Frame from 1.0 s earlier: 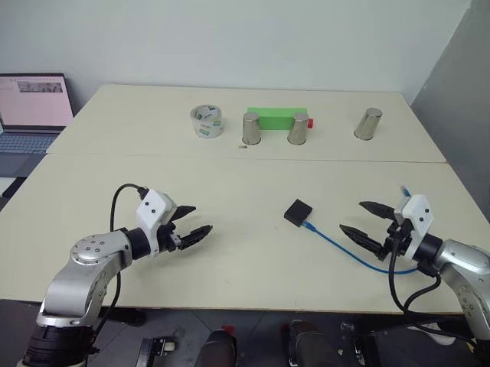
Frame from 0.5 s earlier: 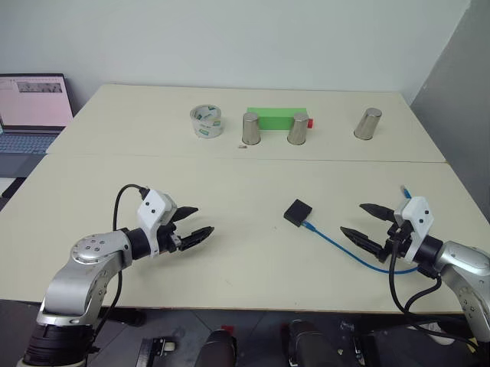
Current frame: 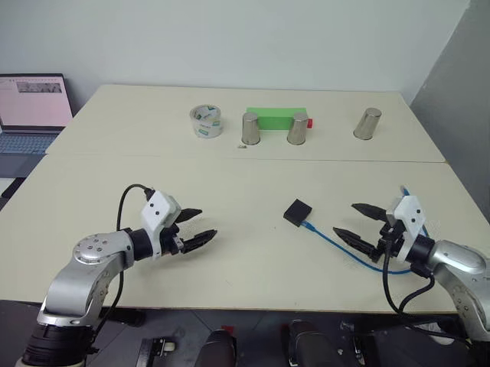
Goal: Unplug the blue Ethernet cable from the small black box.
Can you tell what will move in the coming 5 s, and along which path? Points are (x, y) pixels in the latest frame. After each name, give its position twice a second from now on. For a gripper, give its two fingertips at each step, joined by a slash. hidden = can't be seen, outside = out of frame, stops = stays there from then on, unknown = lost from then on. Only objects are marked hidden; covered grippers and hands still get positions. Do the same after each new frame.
small black box: (298, 213) (298, 213) (298, 213) (273, 195) (253, 207) (252, 209) (253, 213) (255, 219) (258, 223) (259, 225) (257, 228)
blue Ethernet cable: (381, 242) (381, 242) (381, 242) (367, 223) (351, 221) (349, 222) (350, 224) (352, 227) (353, 228) (354, 230) (357, 234)
left gripper: (202, 211)/(217, 231) (217, 214)/(229, 237) (231, 216)/(240, 242) (241, 209)/(251, 223) (251, 209)/(259, 217) (253, 211)/(258, 218) (255, 216)/(259, 222) (257, 220)/(260, 227) (260, 224)/(261, 232) (262, 225)/(262, 233) (260, 229)/(259, 237)
right gripper: (351, 205)/(332, 228) (328, 213)/(316, 229) (308, 219)/(302, 227) (286, 200)/(286, 206) (269, 209)/(270, 216) (267, 209)/(269, 217) (278, 209)/(279, 236) (277, 213)/(275, 238) (273, 218)/(269, 238) (272, 227)/(270, 235) (279, 234)/(278, 240)

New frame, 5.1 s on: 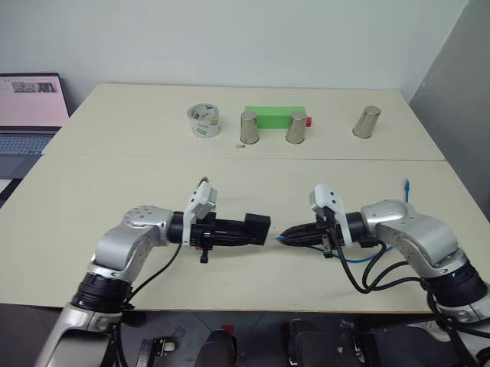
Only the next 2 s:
small black box: (256, 229) (243, 226) (230, 209) (185, 161) (179, 175)
blue Ethernet cable: (358, 236) (367, 218) (381, 211) (384, 213) (387, 213)
left gripper: (260, 229)/(259, 238) (246, 226)/(244, 233) (232, 209)/(232, 216) (183, 160)/(191, 164) (178, 174)/(188, 179)
right gripper: (280, 235)/(279, 241) (300, 189)/(299, 192) (312, 174)/(306, 182) (285, 169)/(272, 199) (281, 171)/(267, 200)

